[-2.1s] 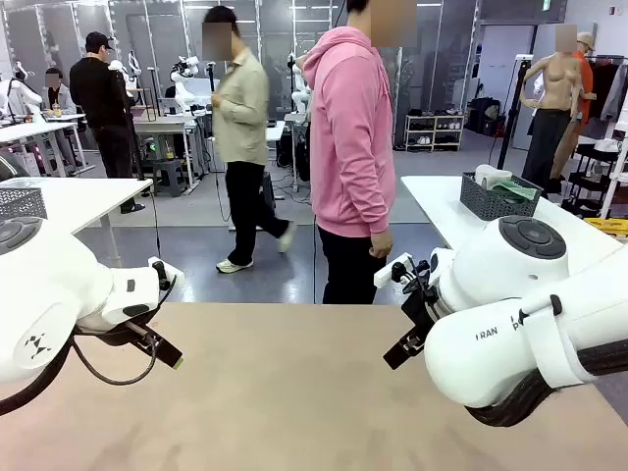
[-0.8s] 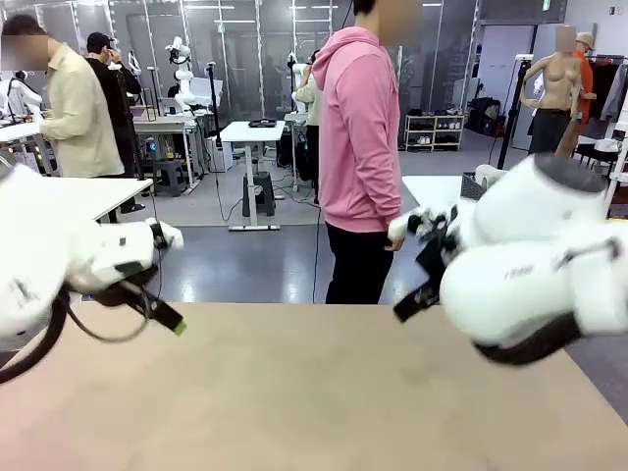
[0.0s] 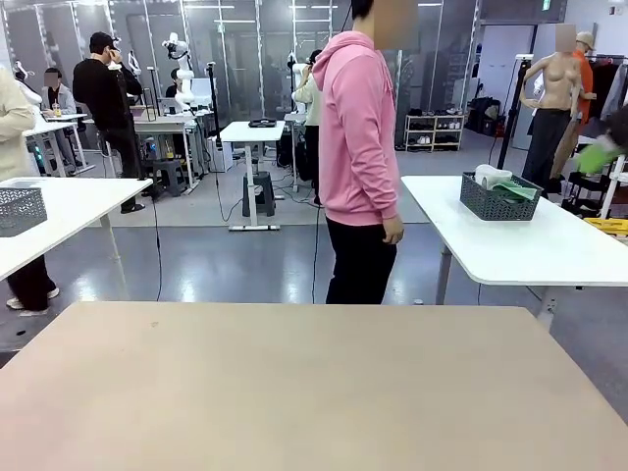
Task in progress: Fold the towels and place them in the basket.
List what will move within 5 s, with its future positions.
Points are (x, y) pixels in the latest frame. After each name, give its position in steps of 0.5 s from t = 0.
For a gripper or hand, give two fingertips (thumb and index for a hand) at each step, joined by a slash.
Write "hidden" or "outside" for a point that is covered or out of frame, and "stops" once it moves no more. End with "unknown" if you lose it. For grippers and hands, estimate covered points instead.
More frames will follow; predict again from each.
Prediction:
light green towel with loop: (510, 193) (510, 193) (510, 193) (498, 191) (490, 172) (483, 163) (472, 176) (468, 182) stops
dark gray perforated basket: (500, 197) (500, 197) (500, 197) (489, 197) (491, 166) (499, 136) (504, 122) (497, 157) (506, 211) (538, 228) (572, 235)
hand on the left: (401, 236)/(394, 243) (437, 215)/(433, 225) (485, 200)/(483, 210) (503, 193)/(501, 205) (500, 163)/(500, 174) (505, 134)/(507, 143) (510, 120)/(514, 128) (509, 148)/(512, 158) (520, 203)/(522, 215) (473, 233)/(472, 243) (383, 258)/(375, 266)
hand on the right: outside outside outside outside outside (471, 122)/(475, 125) (479, 116)/(483, 114) (481, 126)/(487, 124) (496, 190)/(506, 191) (494, 198)/(506, 198) (492, 211)/(506, 209)
robot's right gripper: (620, 161)/(580, 167) outside stops

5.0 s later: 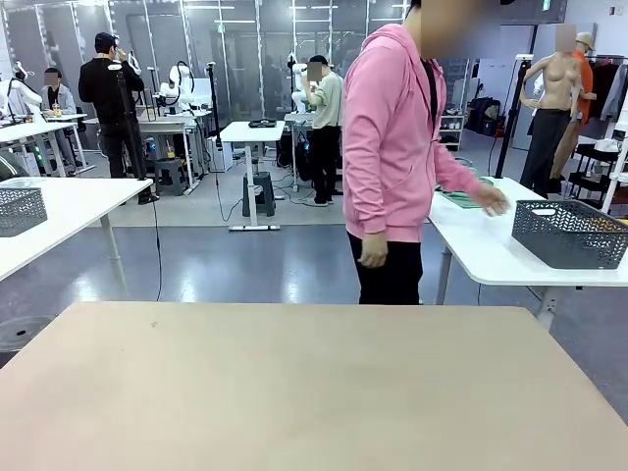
light green towel with loop: (468, 182) (468, 182) (468, 181) (495, 161) (381, 198) (292, 216) (298, 237) (299, 269) (280, 350) (271, 393) (278, 386)
hand on the left: (383, 258)/(375, 266) (425, 255)/(417, 264) (429, 254)/(420, 262) (389, 247)/(387, 257) (325, 188)/(330, 200) (295, 181)/(298, 194) (284, 188)/(281, 202) (237, 225)/(235, 244) (220, 292)/(218, 308) (214, 328)/(212, 343) (227, 309)/(227, 323)
hand on the right: (492, 211)/(506, 209) (462, 177)/(472, 175) (457, 170)/(464, 171) (496, 142)/(502, 132) (392, 147)/(405, 149) (311, 162)/(307, 168) (322, 190)/(315, 196) (344, 231)/(340, 241) (346, 304)/(346, 314) (349, 342)/(352, 353) (358, 317)/(363, 328)

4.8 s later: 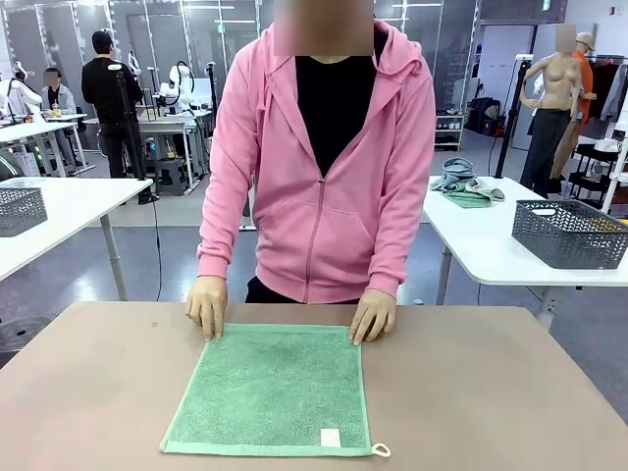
gray towel: (452, 181) (452, 181) (452, 181) (452, 181) (452, 181) (452, 181) (450, 179) (444, 174) (439, 169) (430, 181) (439, 184)
hand on the left: (221, 323)/(219, 338) (235, 288)/(238, 302) (220, 297)/(213, 307) (270, 302)/(263, 311) (340, 281)/(332, 290) (378, 263)/(368, 273) (398, 245)/(388, 254) (435, 205)/(431, 216) (472, 165)/(474, 178) (457, 161)/(457, 174) (469, 154)/(470, 166)
hand on the right: (351, 335)/(355, 344) (368, 289)/(376, 302) (374, 256)/(382, 265) (379, 235)/(385, 244) (404, 203)/(412, 210) (426, 186)/(435, 190) (433, 184)/(442, 188) outside outside outside (448, 138)/(455, 142)
robot's left gripper: outside outside outside outside outside/(6, 286) outside/(10, 296) (23, 379)/(41, 318) (118, 406)/(133, 347) (161, 432)/(174, 378) (163, 435)/(175, 381) (161, 442)/(176, 390)
robot's right gripper: outside outside outside (609, 212)/(591, 247) (514, 322)/(524, 384) (505, 329)/(516, 392) (485, 346)/(496, 406) (414, 395)/(424, 455) (378, 421)/outside (377, 423)/outside (374, 428)/outside

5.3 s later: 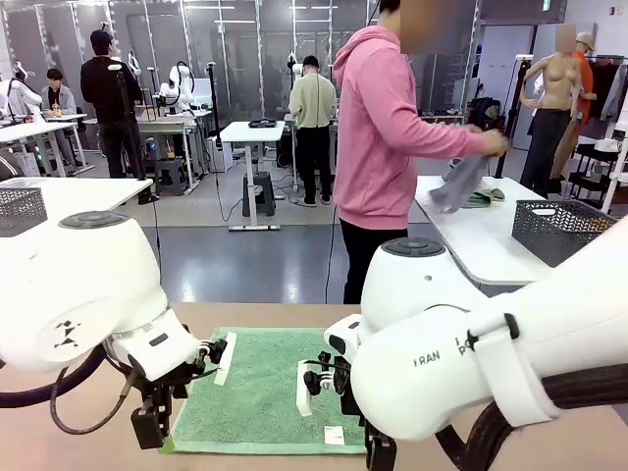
gray towel: (461, 180) (495, 172) (471, 214) (460, 214) (459, 214) (460, 215) (461, 215) (460, 215) (453, 198) (452, 198) hidden
hand on the left: (502, 137)/(507, 146) (498, 155)/(501, 164) (448, 214)/(446, 227) (459, 205)/(456, 217) (472, 206)/(471, 218) (486, 210)/(486, 223) (490, 214)/(493, 227) (487, 218)/(494, 230) (472, 213)/(475, 222) (462, 212)/(465, 220) outside
hand on the right: (473, 131)/(481, 132) (460, 141)/(468, 146) outside outside outside outside outside outside (448, 165)/(455, 169) (451, 178)/(463, 179) outside
robot's left gripper: (168, 449)/(184, 398) (173, 461)/(188, 411) (175, 465)/(190, 415) outside/(191, 424) outside/(188, 427) (179, 463)/(184, 448) (181, 454)/(186, 439) (184, 448)/(184, 446) (184, 448)/(185, 446) (187, 437)/(188, 435) (189, 405)/(189, 403)
robot's right gripper: (366, 431)/outside (360, 439)/outside (364, 439)/outside (368, 436)/outside (366, 435)/outside (365, 446)/outside (365, 452)/(366, 469) (365, 456)/(365, 459) (365, 456)/(365, 458) (364, 453)/(365, 455) (360, 421)/(361, 423)

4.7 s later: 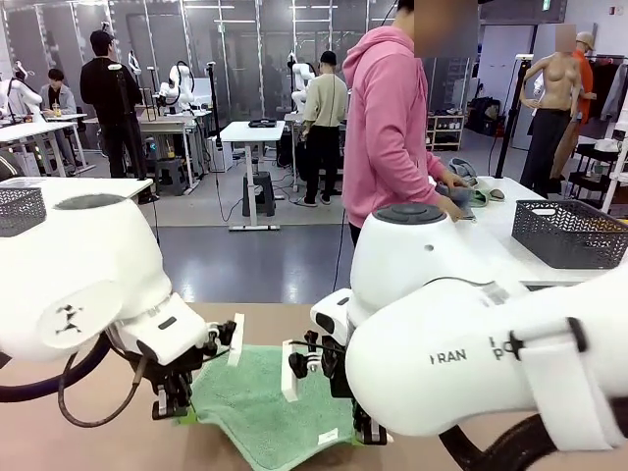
light green towel with loop: (278, 401) (282, 395) (280, 388) (276, 379) (279, 377) stops
gray towel: (452, 203) hidden hidden hidden hidden hidden (498, 248) (502, 254) (502, 255) (502, 255) hidden
hand on the left: (459, 213)/(462, 221) outside outside outside outside outside (508, 245)/(508, 254) (513, 252)/(512, 262) (510, 253)/(507, 264) outside outside
robot's left gripper: (191, 421)/(192, 419) (184, 398)/(185, 396) (184, 371)/(185, 369) (188, 337)/(188, 336) (201, 340)/(201, 339) (206, 338)/(206, 337) (216, 340)/(216, 324) (214, 334)/(212, 316) (214, 338)/(213, 315) (213, 338)/(212, 315) (195, 324)/(192, 299)
robot's right gripper: (358, 444)/(358, 446) (368, 408)/(368, 409) (369, 374)/(369, 376) (364, 354)/(364, 356) (368, 344)/(368, 345) (365, 345)/(365, 348) (367, 328)/(364, 354) (366, 318)/(362, 349) (366, 322)/(362, 355) (365, 318)/(361, 351) (389, 288)/(366, 320)

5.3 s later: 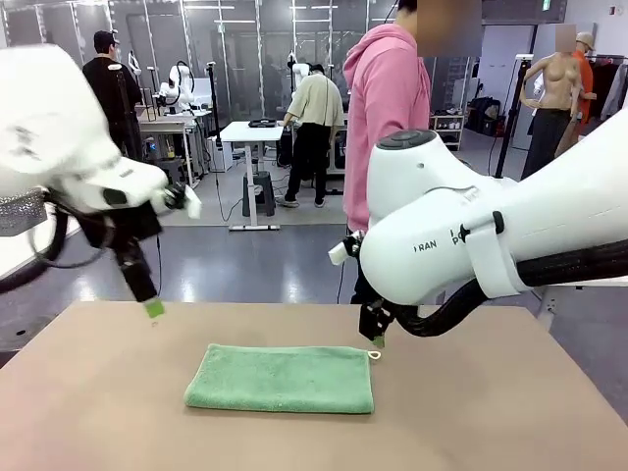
light green towel with loop: (283, 379) (283, 379) (283, 379) (283, 379) (283, 379) (283, 379) (283, 379) (283, 379) (284, 379) (291, 378) (318, 376)
dark green towel: hidden (468, 197) (465, 170) (457, 166) (446, 188) (435, 204) (435, 203) (464, 176) (498, 148) hidden hidden
hand on the left: outside outside outside (476, 182)/(473, 194) (467, 181)/(465, 192) (450, 188)/(446, 199) (452, 193)/(447, 205) (491, 158)/(489, 170) (498, 151)/(500, 161) (466, 204)/(469, 215) outside
hand on the right: outside (473, 187)/(481, 190) (463, 148)/(470, 148) (454, 137)/(460, 137) (444, 153)/(449, 155) (430, 166)/(435, 171) (433, 167)/(438, 172) (458, 142)/(465, 145) (471, 119)/(479, 119) outside outside
robot's left gripper: (155, 311)/(147, 285) (53, 300)/(35, 263) (29, 307)/(12, 268) (19, 292)/(3, 254) outside outside stops
robot's right gripper: (413, 317)/(379, 345) (402, 343)/(360, 353) (395, 352)/(354, 358) (400, 362)/(357, 366) (402, 375)/(358, 374) (393, 377)/(350, 374) (390, 381)/(346, 379) (369, 390)/(359, 389) (369, 386)/(355, 385) (363, 383)/(361, 383) (388, 348)/(386, 348)

